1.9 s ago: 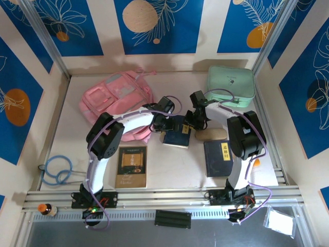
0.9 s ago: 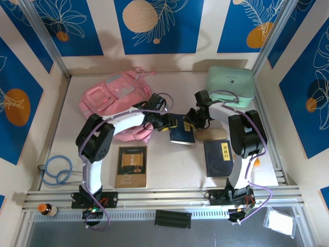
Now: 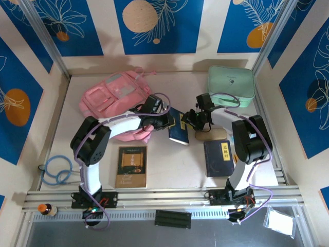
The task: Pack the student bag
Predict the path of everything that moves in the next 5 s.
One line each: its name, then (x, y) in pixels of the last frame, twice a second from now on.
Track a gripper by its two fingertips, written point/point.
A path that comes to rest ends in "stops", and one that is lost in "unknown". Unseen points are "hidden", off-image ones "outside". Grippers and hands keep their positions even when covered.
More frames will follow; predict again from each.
pink backpack: (118, 105) (119, 105) (119, 105) (119, 105) (119, 105) (119, 105) (119, 105) (119, 105) (120, 105) (126, 106) (135, 107)
navy book with yellow label: (178, 126) (160, 103) (152, 90) (150, 88) (153, 93) (168, 96) (184, 99) (184, 101) (184, 101) (184, 102) (166, 107)
robot's left gripper: (172, 124)/(174, 124) (152, 103)/(153, 102) (147, 91)/(147, 90) (146, 91)/(146, 90) (146, 95)/(146, 92) (130, 113)/(144, 107) (129, 114)/(140, 118) (130, 115)/(136, 118) (131, 116)/(135, 118) (133, 106)/(133, 106) (139, 92)/(140, 92)
robot's right gripper: (184, 122)/(189, 125) (182, 108)/(188, 117) (167, 100)/(169, 111) (159, 95)/(160, 104) (160, 97)/(161, 98) (182, 102)/(182, 103) (190, 105)/(191, 105) (190, 106)/(191, 107) (190, 106)/(190, 107) (190, 107)/(190, 108) (176, 112)/(177, 112)

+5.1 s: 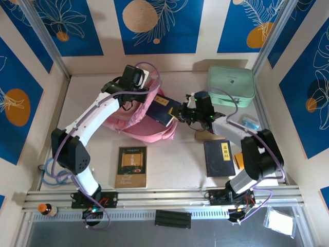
pink backpack: (137, 108) (141, 108) (141, 108) (139, 107) (134, 106) (129, 104) (126, 103) stops
navy book with yellow label: (162, 109) (144, 103) hidden hidden hidden hidden hidden hidden hidden hidden hidden
brown and black book: (132, 167) (132, 167) (132, 167) (132, 167) (132, 167) (132, 167) (132, 166) (140, 163) (158, 154) stops
robot's left gripper: (142, 92)/(142, 92) (145, 92)/(145, 92) (144, 91)/(144, 91) (138, 96)/(139, 96) (128, 102)/(141, 98) (120, 104)/(135, 96) (112, 104)/(127, 96) (115, 105)/(130, 97) (129, 125)/(145, 119) (131, 152)/(144, 145) (138, 152)/(144, 148)
robot's right gripper: (170, 113)/(171, 113) (151, 107)/(152, 107) (143, 103)/(148, 108) (164, 106)/(170, 113) (163, 108)/(174, 113) (148, 137)/(163, 135) (141, 159)/(154, 150) (154, 152)/(167, 145) (167, 137)/(181, 137) (166, 142)/(174, 142) (168, 143)/(172, 143)

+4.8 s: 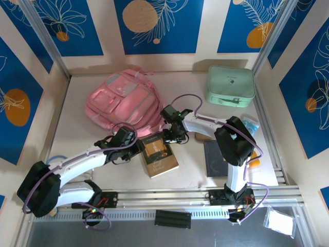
brown and black book: (158, 154) (158, 154) (158, 154) (161, 154) (163, 152) (164, 151) (162, 139) (162, 113) (163, 92) (163, 90) (163, 88)
robot's left gripper: (134, 153)/(142, 148) (140, 153)/(146, 149) (140, 154)/(145, 150) (143, 153)/(147, 150) (150, 147)/(153, 145) (155, 146)/(157, 145) (154, 134)/(156, 133) (149, 97)/(150, 95) (153, 87)/(153, 85) stops
robot's right gripper: (167, 143)/(172, 142) (168, 143)/(171, 143) (168, 143)/(170, 143) (169, 143)/(171, 143) (172, 143)/(174, 143) (173, 142)/(174, 142) (176, 127)/(187, 130) (181, 107)/(187, 116) (176, 101)/(177, 113) (172, 94)/(171, 104) (175, 94)/(174, 97)

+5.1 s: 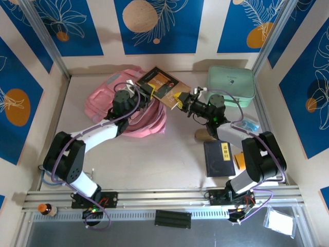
pink backpack: (126, 103) (126, 103) (126, 103) (126, 103) (134, 106) (139, 108) (143, 109) (143, 109) (143, 110) (134, 110) (126, 109)
brown and black book: (163, 87) (176, 95) (188, 102) (191, 104) (190, 106) (175, 103) (161, 100) (148, 100) hidden hidden hidden
robot's left gripper: (154, 88)/(154, 86) (141, 107)/(152, 103) (139, 111)/(147, 114) (141, 112)/(142, 112) (136, 95)/(137, 95) (143, 95)/(144, 95) (144, 94)/(145, 94) (144, 95)/(145, 95) (142, 94)/(142, 94) (134, 97)/(134, 97) (125, 111)/(136, 108)
robot's right gripper: (175, 95)/(175, 97) (193, 103)/(193, 104) (198, 110)/(198, 111) (198, 110)/(199, 112) (197, 112)/(198, 113) (181, 116)/(182, 117) (169, 103)/(170, 104) (157, 110)/(158, 111) (144, 106)/(146, 110) (157, 108)/(163, 117) (186, 121)/(196, 129)

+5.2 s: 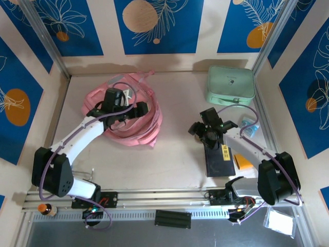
navy book with yellow label: (219, 158) (218, 158) (206, 149) (194, 141) (193, 140) (192, 140) (190, 140) (188, 140) (189, 139) stops
tan glasses case: (211, 134) (211, 134) (204, 127) (197, 119) stops
robot's left gripper: (133, 113)/(147, 109) (147, 118)/(162, 116) (153, 122)/(167, 119) (168, 129)/(181, 126) (175, 135)/(184, 133) (177, 136)/(184, 134) (175, 137)/(182, 134) (175, 137)/(183, 134) (178, 133)/(182, 131) (180, 130)/(184, 129) (174, 136)/(180, 135)
robot's right gripper: (193, 132)/(205, 141) (200, 147)/(213, 156) (182, 131)/(192, 141) (194, 124)/(204, 133) (203, 133)/(210, 136) (201, 137)/(206, 139) (199, 138)/(202, 140) stops

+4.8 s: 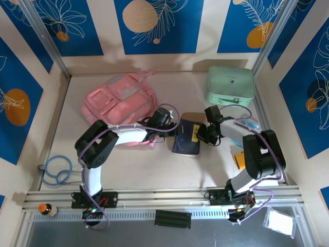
navy book with yellow label: (188, 137) (185, 138) (187, 137) (188, 136) (176, 121) (162, 103) (156, 93) (155, 92) (156, 94) (171, 95) (185, 99)
robot's left gripper: (176, 132)/(182, 131) (173, 137)/(180, 136) (177, 138)/(183, 137) (182, 134)/(186, 133) (176, 131)/(177, 131) (153, 103)/(154, 103) (151, 97)/(152, 96) (150, 93)/(151, 92) (150, 96)/(151, 95) (139, 113)/(148, 102) (128, 113)/(144, 115)
robot's right gripper: (200, 139)/(201, 139) (198, 138)/(199, 139) (199, 138)/(199, 139) (198, 139)/(199, 139) (195, 131)/(201, 135) (183, 109)/(189, 118) (170, 99)/(171, 113) (164, 96)/(164, 106) (166, 99)/(166, 101) (178, 99)/(178, 100) (193, 105)/(193, 105)

